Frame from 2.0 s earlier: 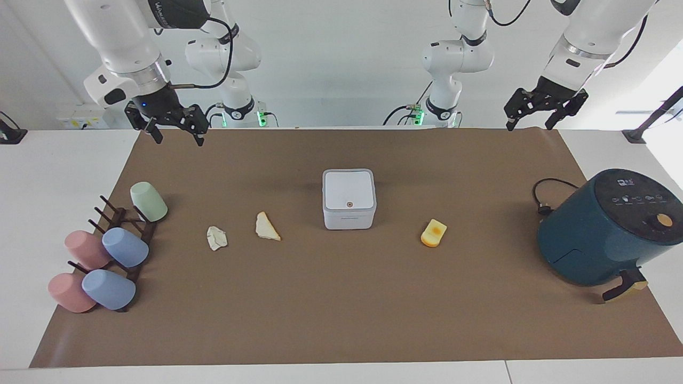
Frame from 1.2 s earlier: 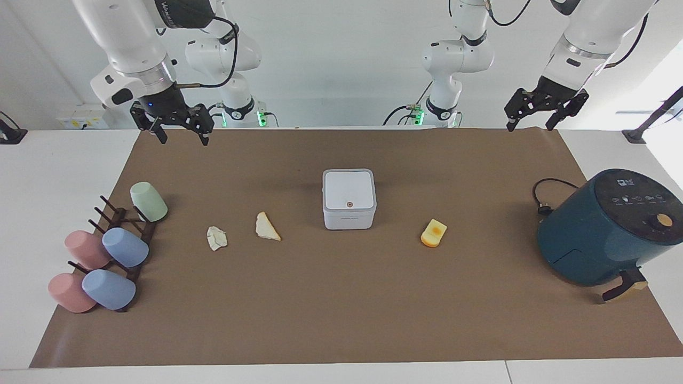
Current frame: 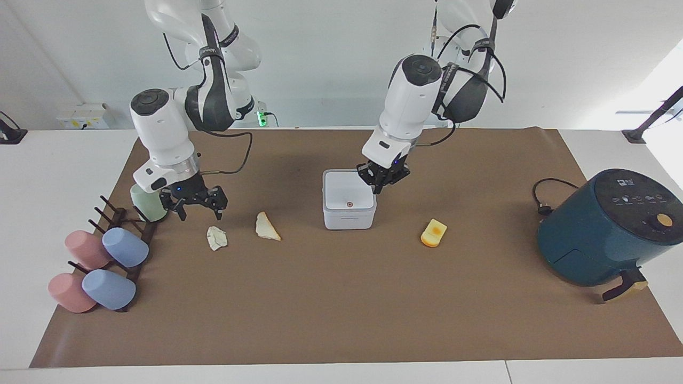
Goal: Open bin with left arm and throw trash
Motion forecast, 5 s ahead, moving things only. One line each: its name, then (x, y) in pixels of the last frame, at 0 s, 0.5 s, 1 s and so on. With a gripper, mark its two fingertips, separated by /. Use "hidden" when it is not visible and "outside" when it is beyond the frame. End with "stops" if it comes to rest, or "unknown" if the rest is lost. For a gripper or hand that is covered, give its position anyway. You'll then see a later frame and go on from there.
white bin lid: (349, 189) (349, 189) (349, 189) (349, 189) (349, 189) (349, 188) (348, 172) (348, 165) stops
crumpled white paper: (217, 238) (217, 238) (217, 238) (217, 237) (220, 231) (229, 200) (239, 173) (296, 172) (342, 191) (345, 196) (346, 199)
robot's left gripper: (373, 193)/(376, 193) (361, 200)/(361, 200) (356, 206)/(356, 206) (352, 208)/(353, 208) (352, 208)/(352, 208) (353, 207)/(353, 207) (380, 189)/(380, 189) (433, 197)/(436, 198) (433, 214)/(461, 220) (420, 229)/(449, 238) (417, 231)/(443, 240)
robot's right gripper: (186, 219)/(219, 219) (190, 227)/(223, 220) (195, 240)/(225, 227) (210, 241)/(219, 237) (220, 232)/(221, 232) (227, 199)/(228, 198) (230, 172)/(231, 172) (293, 171)/(293, 171) (341, 188)/(342, 188) (342, 186)/(354, 187) (296, 203)/(328, 199)

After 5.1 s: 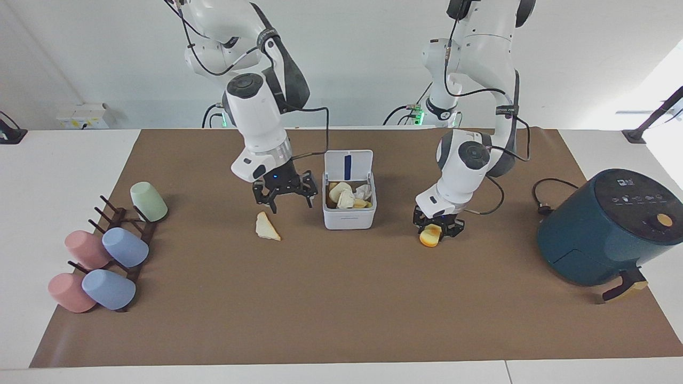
triangular bread piece: (267, 227) (267, 227) (267, 227) (267, 227) (268, 228) (266, 233) (262, 228) (290, 216) (335, 203) (340, 195) (340, 195)
yellow food chunk: (431, 235) (432, 240) (433, 229) (367, 195) stops
robot's left gripper: (420, 233)/(440, 240) (431, 239)/(435, 240) (431, 227)/(435, 228) (365, 191)/(368, 192) (362, 196)/(365, 197) (358, 197)/(365, 199) (351, 188)/(373, 194) (374, 187)/(405, 193) (455, 183)/(488, 187) (497, 170)/(532, 171) (500, 147)/(535, 148)
robot's right gripper: (277, 211)/(310, 206) (248, 228)/(277, 216) (248, 233)/(274, 219) (252, 230)/(278, 217) (260, 228)/(270, 223) (262, 226)/(265, 225) (260, 218)/(263, 217) (285, 207)/(288, 207) (336, 190)/(339, 190) (337, 185)/(340, 185) (327, 182)/(348, 184)

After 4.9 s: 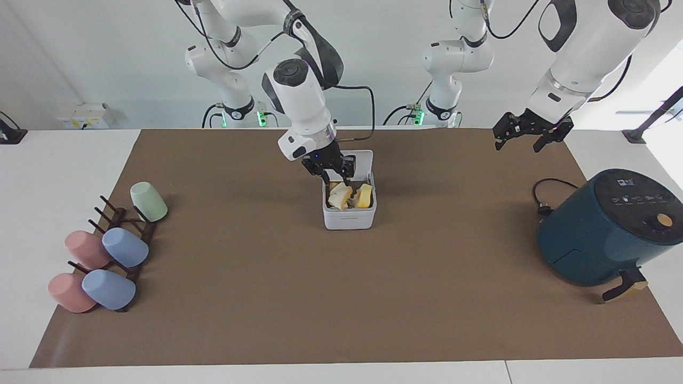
robot's right gripper: (328, 183)/(347, 184) (320, 182)/(349, 184) (257, 210)/(289, 210) (222, 217)/(256, 218) (203, 202)/(238, 203) (180, 175)/(217, 176) (169, 157)/(206, 160) (162, 145)/(200, 148) stops

